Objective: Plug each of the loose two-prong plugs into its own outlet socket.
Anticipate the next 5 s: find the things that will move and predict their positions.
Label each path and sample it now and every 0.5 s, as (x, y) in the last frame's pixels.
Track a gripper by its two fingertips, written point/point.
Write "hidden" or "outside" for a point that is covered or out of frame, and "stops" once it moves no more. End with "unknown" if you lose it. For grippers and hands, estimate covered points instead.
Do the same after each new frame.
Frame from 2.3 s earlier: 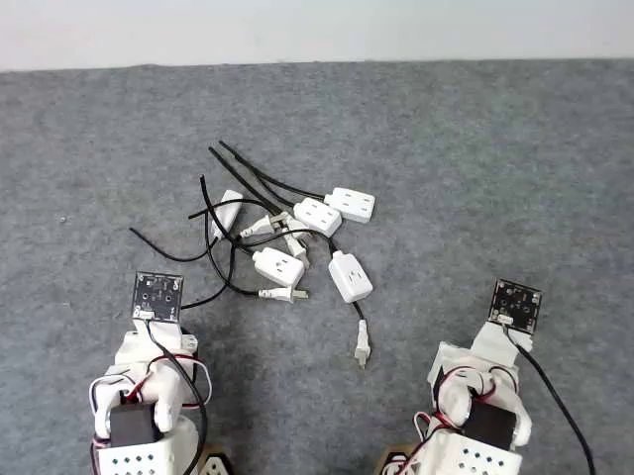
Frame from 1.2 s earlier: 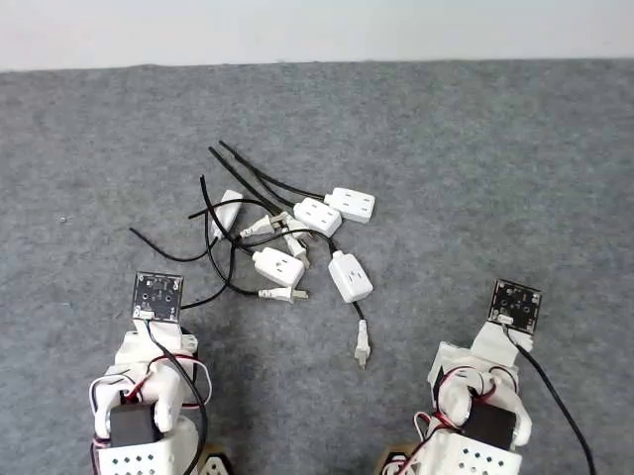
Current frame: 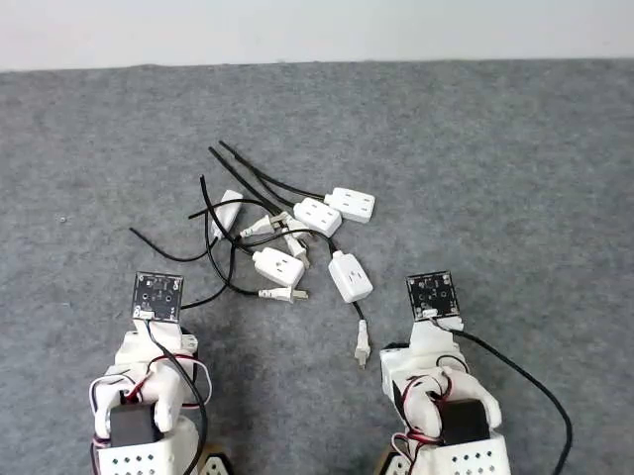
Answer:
white outlet socket with black cord: (350, 276) (350, 276) (350, 276) (350, 276) (350, 276) (350, 276) (350, 276) (353, 287) (351, 297) (308, 312) hidden
white two-prong plug with black cord: (363, 344) (363, 344) (363, 344) (363, 344) (363, 344) (363, 344) (363, 344) (353, 351) (335, 360) (325, 363) (329, 362)
left gripper: (182, 337)/(190, 338) (136, 315)/(145, 313) (163, 280)/(181, 278) (204, 257)/(232, 255) (289, 277)/(325, 276) (322, 279)/(358, 273) (331, 280)/(365, 270) (336, 290)/(370, 286) (333, 296)/(368, 299) (292, 306)/(326, 314) (230, 329)/(264, 338)
right gripper: (390, 346)/(399, 345) (390, 333)/(399, 332) (429, 315)/(438, 314) (467, 299)/(475, 299) (492, 301)/(501, 301) (498, 313)/(506, 315) (498, 313)/(506, 315) (498, 313)/(506, 315) (498, 313)/(506, 315) (497, 312)/(505, 313) (491, 310)/(499, 311)

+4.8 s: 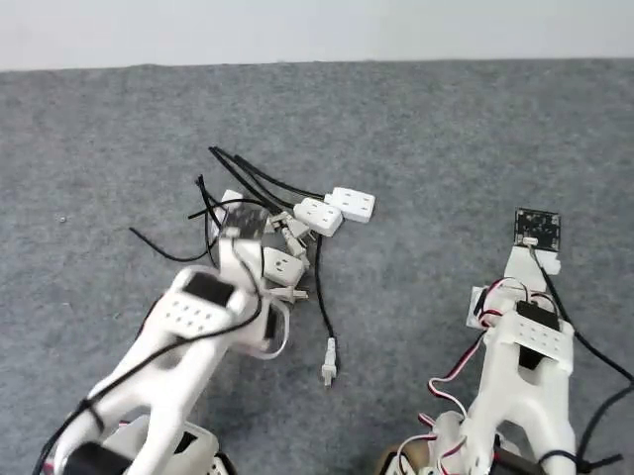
white outlet socket with black cord: (252, 331) hidden hidden hidden hidden hidden (233, 341) (233, 341) (233, 341) hidden hidden
left gripper: (238, 321)/(271, 330) (222, 329)/(255, 341) (212, 321)/(244, 338) (209, 321)/(242, 337) (213, 324)/(245, 339) (216, 328)/(249, 341) (218, 329)/(251, 342) (218, 328)/(251, 341) (218, 328)/(251, 339) (235, 340)/(267, 355) (231, 337)/(263, 351)

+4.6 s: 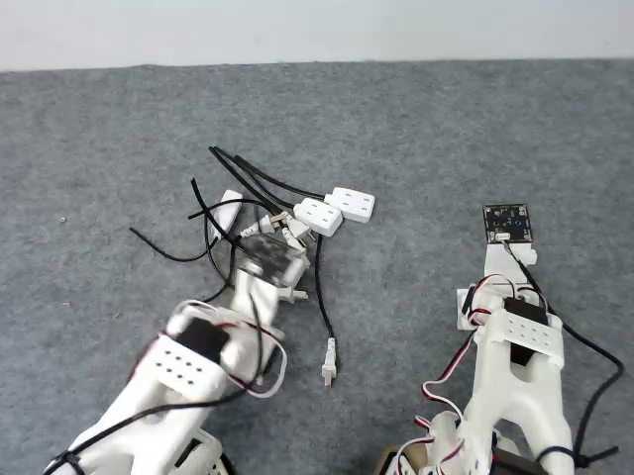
white outlet socket with black cord: hidden hidden (233, 337) (259, 356) (289, 378) (313, 393) (350, 417) (350, 417) (350, 417) (338, 425) (310, 430)
white two-prong plug with black cord: (329, 362) (329, 362) (329, 362) (329, 362) (332, 362) (346, 362) (355, 362) stops
left gripper: (239, 342)/(270, 358) (229, 336)/(261, 349) (219, 329)/(252, 339) (243, 345)/(275, 358) (273, 365)/(305, 383) (296, 378)/(327, 404) (315, 388)/(342, 413) (314, 371)/(344, 389) (320, 389)/(357, 400) (323, 395)/(355, 409) (317, 396)/(346, 415)

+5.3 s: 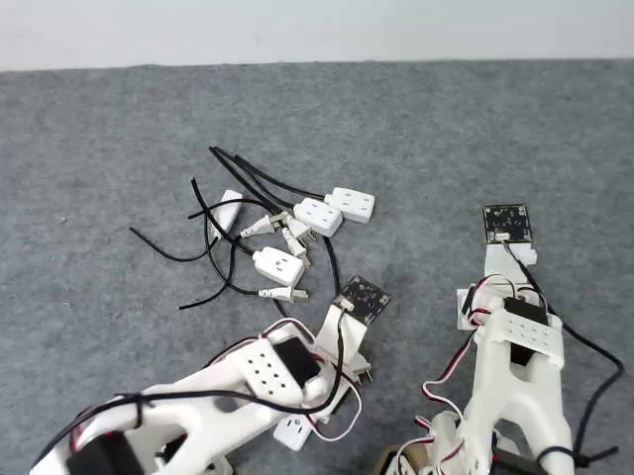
white outlet socket with black cord: (299, 425) hidden hidden hidden hidden (278, 363) (278, 363) (277, 364) (272, 365) (266, 357) hidden
left gripper: (304, 390)/(331, 413) (289, 336)/(317, 357) (274, 283)/(303, 302) (289, 258)/(325, 271) (283, 294)/(323, 314) (264, 307)/(304, 325) (257, 324)/(291, 345) (264, 348)/(287, 377) (259, 352)/(281, 380) (239, 328)/(264, 354) (239, 316)/(268, 333)

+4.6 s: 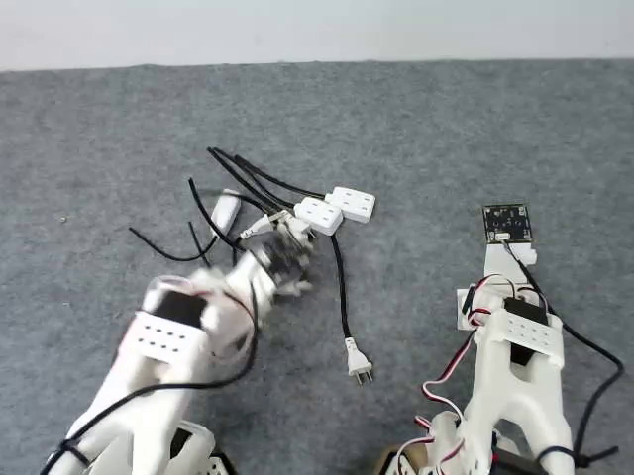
white outlet socket with black cord: hidden hidden (285, 322) (310, 334) (310, 334) (315, 331) (323, 312) (323, 312) (323, 312) (325, 305) (328, 298)
left gripper: (221, 310)/(247, 333) (245, 318)/(276, 332) (268, 326)/(306, 331) (278, 326)/(331, 329) (276, 341)/(315, 353) (286, 341)/(312, 361) (274, 319)/(296, 342) (268, 301)/(284, 327) (296, 302)/(294, 334) (306, 304)/(301, 338) (311, 298)/(311, 335)

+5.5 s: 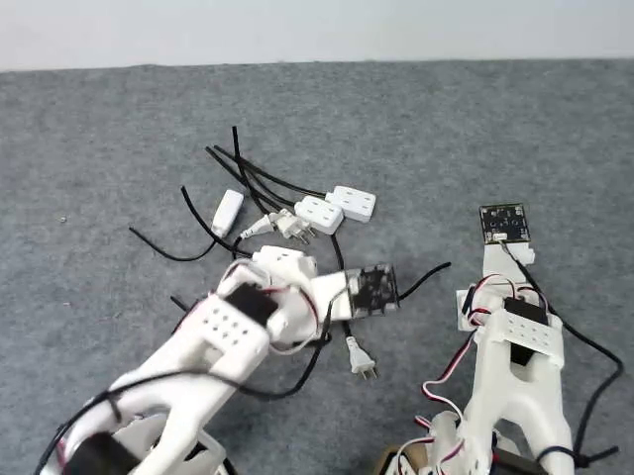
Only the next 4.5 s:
white outlet socket with black cord: (328, 298) (329, 296) (334, 290) (339, 282) (346, 256) (342, 246) (344, 246) (343, 239) (339, 235) (340, 229)
white outlet socket with black cord: (352, 203) (352, 203) (352, 203) (352, 203) (352, 203) (352, 203) (352, 202) (354, 196) (355, 193) (358, 187)
left gripper: (321, 297)/(330, 337) (309, 276)/(319, 317) (312, 274)/(316, 312) (316, 272)/(323, 307) (319, 266)/(342, 296) (310, 251)/(339, 269) (326, 244)/(361, 263) (316, 230)/(335, 257) (312, 222)/(325, 252) (323, 215)/(337, 247)

